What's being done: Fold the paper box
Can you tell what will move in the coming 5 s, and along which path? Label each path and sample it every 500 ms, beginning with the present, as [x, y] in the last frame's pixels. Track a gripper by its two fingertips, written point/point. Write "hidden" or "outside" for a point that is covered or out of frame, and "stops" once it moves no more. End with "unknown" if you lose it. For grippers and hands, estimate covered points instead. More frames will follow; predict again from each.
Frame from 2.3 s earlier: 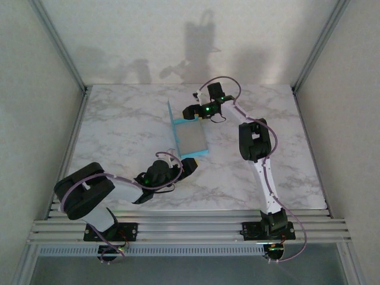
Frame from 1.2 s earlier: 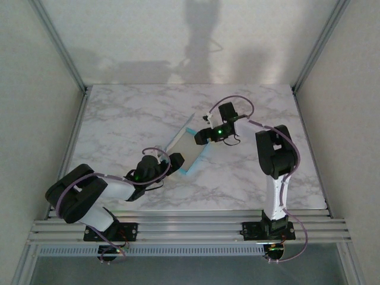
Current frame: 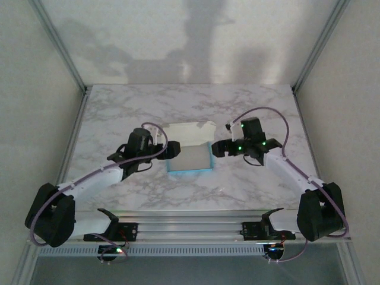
turquoise paper box: [189, 148] [189, 148] [189, 148] [189, 148] [188, 147] [188, 147] [189, 146] [192, 145] [196, 148] [199, 154] [201, 157]
robot's left gripper: [162, 146]/[178, 145] [148, 131]/[164, 133] [153, 132]/[163, 136] [158, 129]/[164, 132] [159, 132]/[163, 133] [160, 132]/[163, 133] [166, 131]/[167, 131] [169, 133]/[169, 133] [173, 137]/[174, 137] [174, 148]/[175, 148] [177, 154]/[177, 154]
robot's right gripper: [213, 149]/[228, 146] [214, 126]/[222, 122] [211, 129]/[217, 125] [210, 129]/[213, 127] [211, 129]/[212, 128] [212, 131]/[213, 130] [214, 132]/[215, 131] [214, 130]/[214, 130] [218, 131]/[218, 131] [219, 138]/[219, 138] [220, 141]/[220, 141]

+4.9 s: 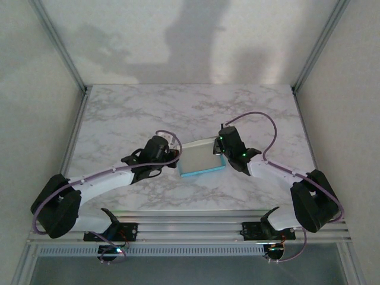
robot's left gripper: [177, 153]/[178, 153] [176, 159]/[177, 159] [173, 164]/[179, 165] [173, 156]/[181, 158] [187, 155]/[193, 156] [189, 158]/[194, 159] [178, 157]/[189, 155] [180, 168]/[190, 165] [181, 171]/[189, 168] stops
robot's right gripper: [220, 140]/[220, 140] [220, 145]/[220, 145] [223, 154]/[223, 154] [222, 157]/[223, 157] [219, 165]/[230, 164] [213, 159]/[229, 156] [210, 153]/[227, 154] [211, 157]/[226, 159] [214, 159]/[224, 160] [218, 167]/[226, 167] [219, 167]/[226, 167]

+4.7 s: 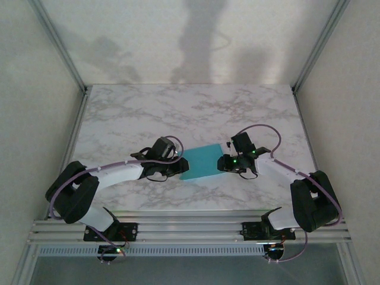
robot's left gripper: [183, 170]/[188, 168] [183, 170]/[187, 168] [180, 168]/[184, 166] [183, 162]/[187, 160] [187, 167]/[191, 166] [185, 170]/[190, 168] [182, 165]/[190, 163] [174, 162]/[191, 159] [177, 166]/[193, 162] [179, 166]/[194, 162] [178, 158]/[191, 153]
robot's right gripper: [219, 167]/[226, 168] [219, 167]/[225, 167] [217, 166]/[226, 167] [219, 160]/[225, 160] [216, 164]/[221, 164] [215, 169]/[221, 169] [214, 163]/[222, 163] [213, 160]/[229, 161] [210, 163]/[225, 164] [209, 161]/[224, 163] [211, 154]/[226, 156]

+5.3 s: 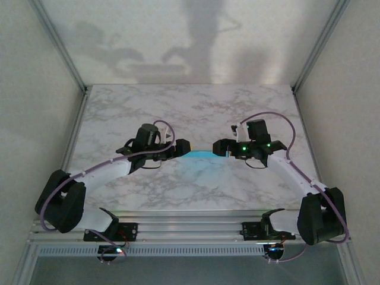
turquoise paper box: [203, 154] [203, 158] [202, 162] [202, 166] [202, 165] [203, 163] [204, 155] [204, 158] [205, 157] [204, 156] [202, 153]
robot's left gripper: [178, 152]/[191, 148] [178, 153]/[191, 148] [177, 158]/[191, 154] [177, 164]/[191, 159] [178, 165]/[192, 161] [179, 161]/[192, 156] [180, 154]/[192, 149] [180, 154]/[192, 149] [180, 152]/[192, 147] [180, 152]/[192, 146] [178, 152]/[189, 145]
robot's right gripper: [213, 150]/[227, 152] [213, 150]/[227, 154] [214, 161]/[229, 166] [212, 164]/[227, 169] [210, 163]/[224, 167] [211, 161]/[226, 165] [213, 153]/[228, 158] [213, 154]/[228, 159] [213, 153]/[228, 158] [213, 146]/[226, 154] [213, 143]/[225, 151]

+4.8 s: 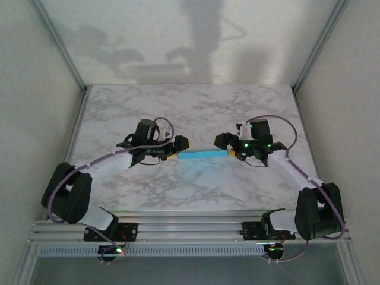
turquoise paper box: [202, 154] [202, 153] [202, 152] [202, 151] [203, 150] [202, 148] [203, 145] [204, 142] [204, 140] stops
robot's left gripper: [179, 153]/[191, 146] [177, 151]/[189, 144] [179, 146]/[190, 138] [179, 148]/[190, 138] [179, 143]/[190, 134] [179, 144]/[190, 134] [181, 139]/[191, 128] [181, 136]/[192, 126] [182, 134]/[192, 123] [180, 131]/[191, 120] [167, 121]/[181, 115]
robot's right gripper: [213, 143]/[226, 151] [214, 144]/[225, 152] [214, 147]/[225, 156] [215, 144]/[225, 154] [215, 143]/[225, 154] [216, 139]/[225, 150] [217, 137]/[226, 149] [218, 134]/[227, 146] [220, 128]/[228, 140] [220, 127]/[229, 139] [225, 131]/[238, 137]

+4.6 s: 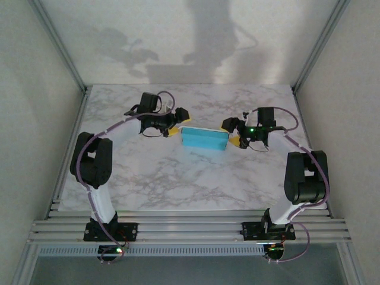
robot's left gripper: [179, 130]/[190, 120] [165, 118]/[179, 114] [172, 121]/[180, 123] [177, 124]/[183, 126] [179, 126]/[184, 128] [178, 125]/[184, 128] [179, 123]/[183, 125] [180, 124]/[184, 127] [181, 123]/[184, 125] [182, 124]/[184, 125] [183, 125]/[184, 125]
robot's right gripper: [220, 128]/[229, 140] [228, 132]/[240, 135] [230, 135]/[235, 135] [230, 134]/[235, 133] [229, 133]/[233, 133] [231, 133]/[235, 132] [232, 133]/[236, 132] [232, 134]/[236, 133] [232, 135]/[236, 135] stops

